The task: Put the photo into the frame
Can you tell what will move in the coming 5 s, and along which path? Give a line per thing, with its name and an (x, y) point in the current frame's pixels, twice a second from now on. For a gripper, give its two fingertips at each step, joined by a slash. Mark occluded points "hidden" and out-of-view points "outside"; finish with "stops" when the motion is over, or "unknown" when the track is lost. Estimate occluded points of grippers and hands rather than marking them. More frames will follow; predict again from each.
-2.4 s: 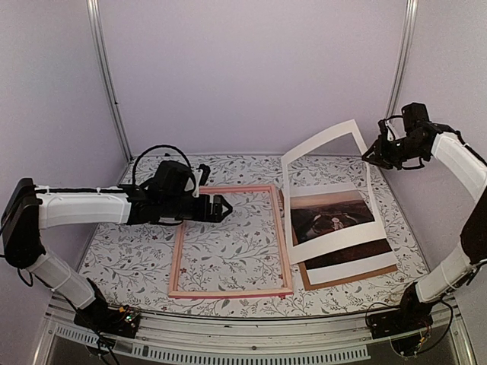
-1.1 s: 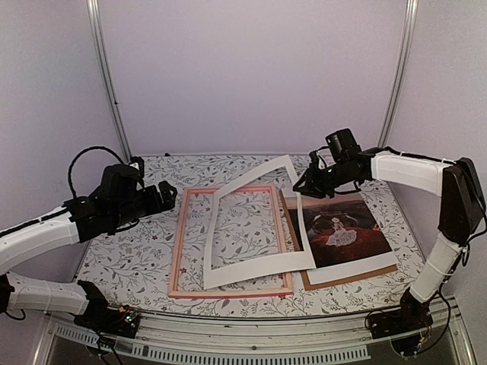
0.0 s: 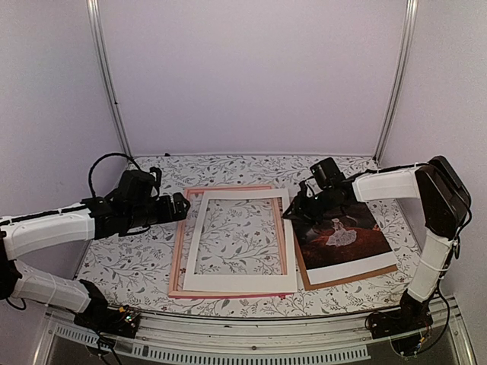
white mat border: (240, 239) (237, 238) (234, 238) (231, 237) stops
robot's right gripper: (283, 217)/(290, 221) (283, 217)/(286, 219) (279, 217)/(279, 217) (275, 217)/(275, 217) (275, 218)/(275, 218) (275, 219)/(275, 219) (274, 218)/(276, 219) (272, 217)/(276, 219) (269, 219)/(276, 221) (271, 218)/(282, 220) (317, 204)/(334, 206)

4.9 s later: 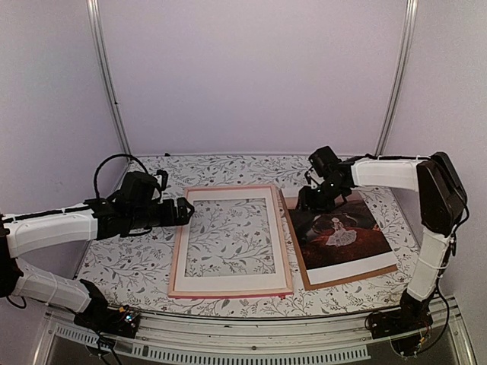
white mat border: (230, 239) (230, 239) (230, 239) (230, 239) (222, 236) (215, 233) stops
pink wooden picture frame: (230, 239) (230, 239) (230, 239) (230, 239) (222, 236) (215, 233) stops
photo print: (335, 228) (335, 228) (335, 228) (335, 228) (335, 228) (335, 228) (331, 229) (326, 231) stops
brown backing board: (333, 232) (333, 232) (333, 232) (333, 232) (333, 232) (333, 232) (329, 233) (325, 235) stops
robot's left gripper: (167, 213)/(194, 210) (175, 215)/(202, 215) (164, 227)/(189, 232) (165, 228)/(183, 233) (161, 221)/(175, 224) (148, 208)/(171, 209) (148, 200)/(173, 198) (165, 206)/(190, 205) (222, 215)/(249, 216) (273, 229)/(300, 232) (283, 241)/(310, 242)
robot's right gripper: (297, 210)/(312, 212) (353, 202)/(373, 207) (355, 208)/(376, 213) (352, 211)/(372, 217) (356, 211)/(376, 216) (361, 213)/(381, 218) (354, 218)/(373, 223) (346, 223)/(366, 227) (358, 219)/(378, 225) (359, 218)/(378, 225) (355, 221)/(374, 229)

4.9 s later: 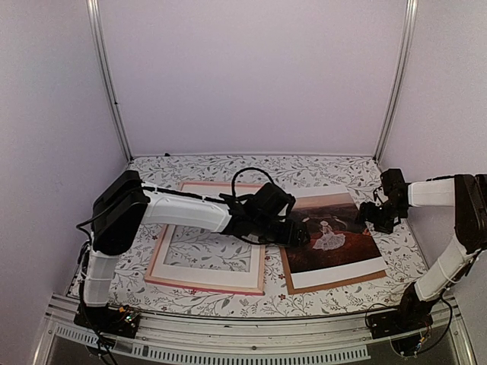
photo print: (323, 232) (323, 232) (323, 232) (323, 232) (324, 232) (324, 231) (331, 212) (347, 176) (351, 178) (329, 197) (311, 220)
robot's left gripper: (283, 240)/(309, 241) (283, 244)/(310, 244) (286, 244)/(312, 243) (292, 243)/(317, 242) (293, 243)/(318, 242) (293, 243)/(317, 242) (285, 240)/(311, 240) (284, 193)/(311, 192) (268, 196)/(292, 190) (250, 179)/(271, 166) (249, 187)/(268, 170)
robot's right gripper: (356, 221)/(375, 229) (353, 221)/(372, 229) (352, 221)/(369, 228) (352, 220)/(368, 228) (354, 217)/(365, 224) (355, 220)/(361, 223) (360, 217)/(360, 217) (362, 163)/(363, 163) (357, 151)/(358, 151) (314, 177)/(317, 176) (292, 186)/(295, 185)

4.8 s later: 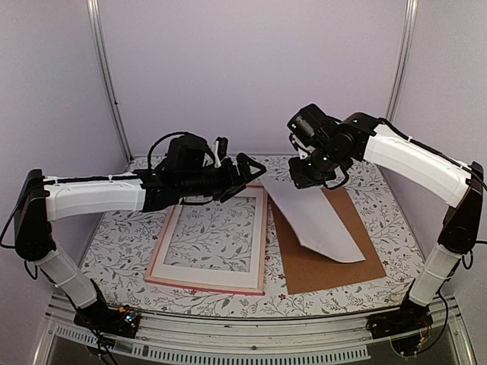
photo print: (312, 217) (309, 227) (309, 227) (309, 227) (306, 228) (303, 230) (301, 230) (302, 230) (304, 230) (308, 230) (311, 232)
robot's left gripper: (245, 186)/(265, 169) (249, 203)/(268, 187) (248, 218)/(271, 209) (246, 211)/(268, 204) (248, 212)/(268, 206) (246, 211)/(265, 204) (249, 213)/(264, 207) (254, 212)/(264, 207) (259, 207)/(266, 203) (262, 212)/(268, 209) (268, 207)/(268, 207)
robot's right gripper: (296, 183)/(300, 182) (301, 205)/(310, 204) (331, 204)/(348, 208) (333, 205)/(349, 211) (333, 215)/(348, 220) (333, 221)/(346, 228) (326, 223)/(338, 230) (322, 224)/(334, 232) stops

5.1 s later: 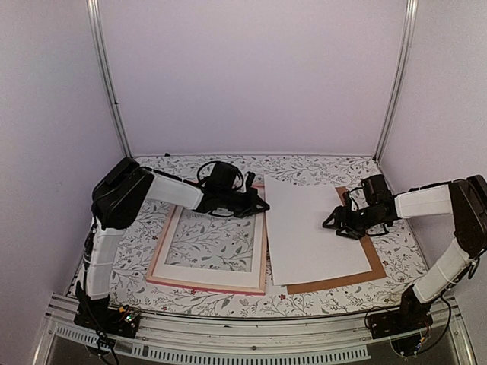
photo print: (311, 232) (269, 223) (229, 232) (213, 232) stops
robot's left gripper: (267, 207)/(267, 207) (235, 184)/(235, 184) (193, 193)/(193, 193) (180, 196)/(180, 196) (184, 199)/(184, 199) (184, 199)/(184, 199) (183, 200)/(183, 200) (182, 200)/(182, 200) (179, 201)/(182, 200) (169, 200)/(178, 198) (187, 186)/(210, 189)
robot's right gripper: (323, 225)/(336, 232) (328, 199)/(342, 206) (327, 208)/(342, 214) (326, 211)/(341, 217) (326, 212)/(340, 218) (326, 214)/(340, 219) (325, 214)/(340, 219) (325, 215)/(340, 220) (325, 215)/(340, 221) (325, 215)/(340, 221) (331, 208)/(354, 214)

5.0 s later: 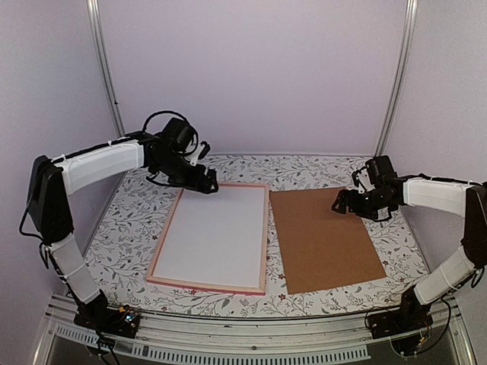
pink wooden picture frame: (215, 234) (215, 234) (215, 234) (212, 233) (208, 231) (206, 231) stops
photo print: (215, 234) (215, 234) (215, 234) (212, 233) (208, 231) (206, 231) stops
brown backing board: (323, 236) (323, 236) (323, 236) (322, 237) (319, 238) (315, 236) (312, 229) (306, 219) (292, 210) (278, 204) (265, 200)
robot's left gripper: (192, 186)/(217, 190) (259, 216)/(286, 222) (276, 242)/(303, 250) (265, 235)/(292, 242) (269, 234)/(296, 239) (269, 233)/(296, 236) (266, 231)/(292, 232) (269, 226)/(296, 225) (260, 222)/(287, 219) (245, 191)/(271, 183) (227, 170)/(252, 159)
robot's right gripper: (332, 208)/(356, 213) (348, 210)/(372, 216) (353, 225)/(376, 234) (352, 224)/(373, 234) (348, 223)/(366, 233) (352, 223)/(363, 231) (352, 200)/(358, 208) (342, 184)/(346, 191) (315, 167)/(319, 174) (281, 171)/(286, 180) (261, 169)/(268, 180)

